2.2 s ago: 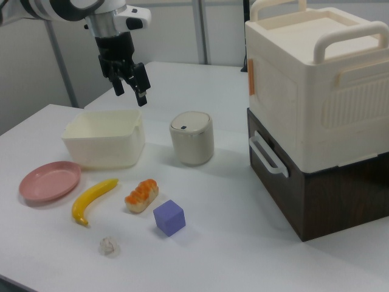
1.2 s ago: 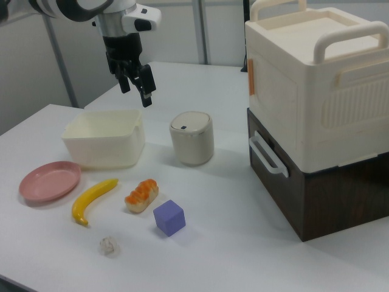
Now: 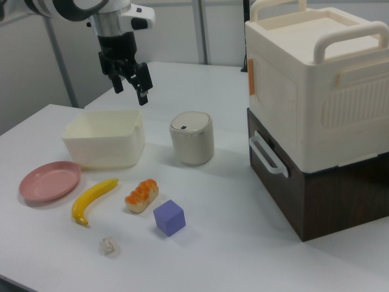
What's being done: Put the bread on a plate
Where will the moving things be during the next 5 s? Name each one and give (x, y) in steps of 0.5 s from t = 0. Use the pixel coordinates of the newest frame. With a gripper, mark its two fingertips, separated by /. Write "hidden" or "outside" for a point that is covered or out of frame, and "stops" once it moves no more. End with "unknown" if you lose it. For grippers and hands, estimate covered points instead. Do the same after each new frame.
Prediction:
orange-topped bread roll: (142, 195) (142, 195) (142, 195) (142, 195) (142, 195) (142, 195) (142, 195) (142, 195) (142, 195) (142, 195) (136, 187)
black robot gripper: (119, 92)/(143, 104) (118, 93)/(143, 104) (116, 94)/(142, 105) (111, 111)/(139, 117) (105, 137)/(134, 138) (114, 163)/(143, 163) (119, 177)/(147, 176) (120, 185)/(149, 183) (122, 193)/(150, 190) (123, 197)/(151, 194) (121, 190)/(143, 188)

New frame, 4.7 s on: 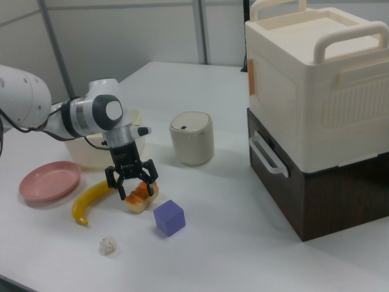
orange-topped bread roll: (142, 195) (133, 181) (125, 167) (99, 170) (70, 177) (51, 180) stops
black robot gripper: (123, 199)/(151, 195) (119, 184)/(137, 183) (114, 168)/(123, 171) (89, 170)/(97, 174) (59, 177)/(67, 180) (41, 180)/(50, 183) (39, 180)/(52, 181) (43, 169)/(62, 169) (58, 142)/(82, 139) (104, 118)/(127, 124) (131, 104)/(153, 115)

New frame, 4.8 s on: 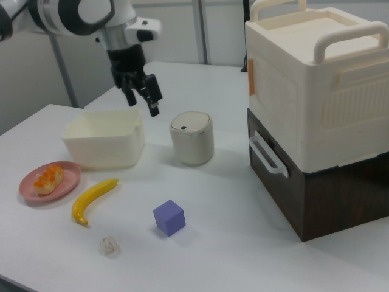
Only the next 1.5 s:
black robot gripper: (132, 105)/(155, 116) (130, 101)/(151, 114) (127, 98)/(147, 112) (125, 95)/(144, 111)

